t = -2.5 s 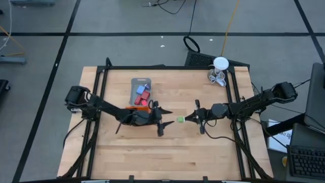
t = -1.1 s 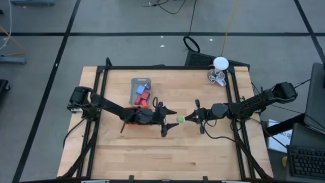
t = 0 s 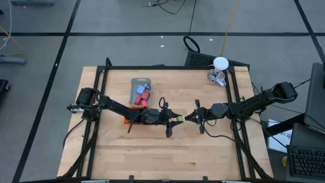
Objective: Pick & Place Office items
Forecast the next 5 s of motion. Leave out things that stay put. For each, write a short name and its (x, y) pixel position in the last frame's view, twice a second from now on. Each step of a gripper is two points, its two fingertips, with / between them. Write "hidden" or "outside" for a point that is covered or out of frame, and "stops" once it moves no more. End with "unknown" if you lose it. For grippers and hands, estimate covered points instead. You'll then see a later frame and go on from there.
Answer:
small green eraser: (180, 119) (168, 111) (145, 98) (142, 95) (145, 98) (149, 101) stops
robot's left gripper: (182, 116)/(183, 121) (170, 108)/(171, 113) (145, 96)/(148, 99) (141, 93)/(144, 95) (143, 96)/(147, 97) (146, 100)/(151, 103) (141, 109)/(141, 115) (136, 111)/(135, 117) (133, 112)/(131, 119) (128, 109)/(126, 116) (127, 109)/(125, 115)
robot's right gripper: (184, 119)/(184, 118) (185, 121)/(185, 115) (191, 119)/(190, 113) (192, 118)/(192, 112) (192, 118)/(192, 112) (193, 118)/(192, 112) (199, 111)/(199, 105) (202, 112)/(202, 107) (208, 112)/(207, 106) (209, 112)/(208, 106) (205, 113)/(205, 108)

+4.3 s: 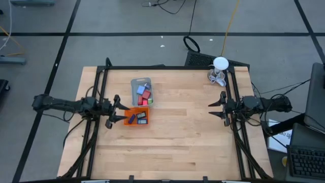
robot's right gripper: (209, 112)/(208, 106) (206, 113)/(206, 107) (204, 115)/(203, 110) (204, 119)/(203, 113) stops

